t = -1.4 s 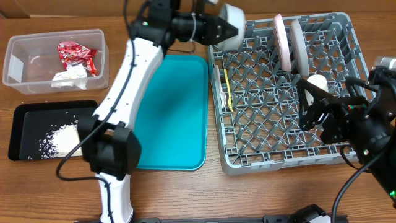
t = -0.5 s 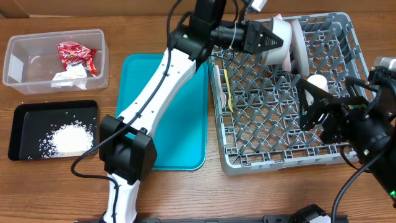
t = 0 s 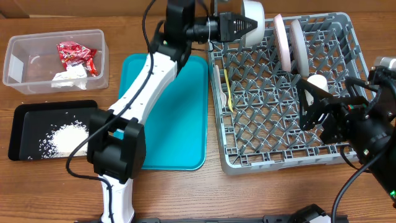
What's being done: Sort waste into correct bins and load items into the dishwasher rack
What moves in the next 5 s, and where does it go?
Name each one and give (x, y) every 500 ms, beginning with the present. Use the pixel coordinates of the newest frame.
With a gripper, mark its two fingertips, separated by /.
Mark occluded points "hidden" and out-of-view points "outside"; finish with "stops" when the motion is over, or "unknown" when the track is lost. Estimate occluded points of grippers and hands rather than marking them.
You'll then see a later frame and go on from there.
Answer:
white bowl: (252, 24) (257, 39) (262, 54) (265, 68) (260, 70) (254, 70) (245, 65) (243, 72) stops
robot's left gripper: (256, 24)/(256, 24) (252, 48)/(252, 48) (255, 58)/(255, 58) (266, 69)/(266, 69) (263, 70)/(263, 70) (251, 68)/(254, 66) (236, 65)/(238, 59) (233, 68)/(237, 59) (200, 92)/(216, 74) (134, 107)/(167, 102) (84, 126)/(117, 111)

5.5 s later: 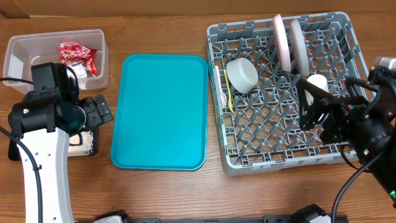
robot's left gripper: (73, 129)/(106, 113) (73, 128)/(106, 113) (73, 128)/(106, 112) (73, 128)/(106, 112) (73, 128)/(106, 112) (73, 128)/(106, 112) (73, 129)/(107, 113) (68, 106)/(114, 107) (92, 135)/(133, 140) (113, 128)/(147, 134) (112, 129)/(146, 134)
robot's right gripper: (299, 83)/(346, 80) (299, 83)/(346, 80) (324, 92)/(376, 90) (297, 133)/(334, 133) (286, 128)/(320, 128) stops

